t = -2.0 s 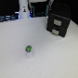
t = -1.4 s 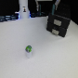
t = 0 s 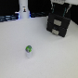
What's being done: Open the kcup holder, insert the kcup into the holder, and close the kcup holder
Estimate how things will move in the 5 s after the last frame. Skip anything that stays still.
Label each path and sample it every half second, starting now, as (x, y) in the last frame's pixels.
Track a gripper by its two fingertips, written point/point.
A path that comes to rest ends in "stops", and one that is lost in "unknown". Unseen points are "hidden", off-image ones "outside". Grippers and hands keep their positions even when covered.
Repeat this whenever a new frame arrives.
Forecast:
black K-cup holder drawer with silver handle: (59, 20) (59, 20) (59, 20) (59, 20) (59, 20) (59, 21) (58, 23) (58, 25) (57, 27) (56, 29) (56, 29)
robot gripper: (53, 13)/(64, 16) (54, 16)/(64, 20) (54, 19)/(63, 22) (54, 21)/(63, 24) (54, 23)/(62, 25) (53, 24)/(61, 27) (52, 28)/(61, 31) (51, 31)/(60, 35) (49, 35)/(59, 39) (48, 37)/(58, 43) (46, 37)/(58, 45)

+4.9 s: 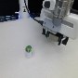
white K-cup with green lid: (29, 51) (29, 51) (29, 51) (29, 51) (29, 51) hidden hidden hidden hidden hidden (33, 45)
robot gripper: (47, 38)/(59, 44) (44, 36)/(54, 46) (40, 34)/(48, 48) (36, 35)/(41, 50) (33, 37)/(36, 52) (31, 41)/(32, 55) (29, 44)/(29, 58) (29, 46)/(29, 56) (29, 48)/(29, 54) (30, 47)/(30, 52) (33, 41)/(34, 46)

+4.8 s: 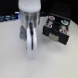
white K-cup with green lid: (30, 50) (38, 37) (46, 26) (53, 20) (58, 18) (62, 17) (61, 18) (60, 19) (59, 20) (59, 20) (58, 19)
robot gripper: (30, 46)/(31, 52) (37, 32)/(39, 38) (45, 21)/(49, 26) (51, 16)/(57, 21) (55, 14)/(61, 19) (59, 13)/(65, 17) (58, 15)/(64, 18) (57, 16)/(64, 20) (57, 17)/(63, 20) (57, 16)/(63, 20) (56, 16)/(62, 19)

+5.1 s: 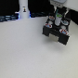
white K-cup with green lid: (58, 19) (58, 20) (58, 21) (57, 24) (57, 25) (56, 26) (56, 26) (56, 26) (56, 26) (56, 26) hidden
robot gripper: (56, 16)/(62, 20) (56, 17)/(62, 20) (55, 17)/(61, 21) (55, 20)/(61, 24) (55, 22)/(61, 25) (54, 20)/(64, 24) (52, 20)/(65, 23) (51, 22)/(66, 25) (50, 29)/(65, 35) (50, 35)/(64, 42) (51, 36)/(64, 41)

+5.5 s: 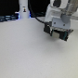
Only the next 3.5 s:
black K-cup holder drawer with silver handle: (57, 27) (58, 24) (58, 23) (58, 22) (59, 21) stops
robot gripper: (51, 36)/(64, 39) (55, 32)/(67, 34) (58, 29)/(69, 30) (59, 28)/(70, 28) (60, 26)/(71, 26) (64, 27)/(74, 27) (65, 25)/(74, 25) (65, 25)/(74, 24)

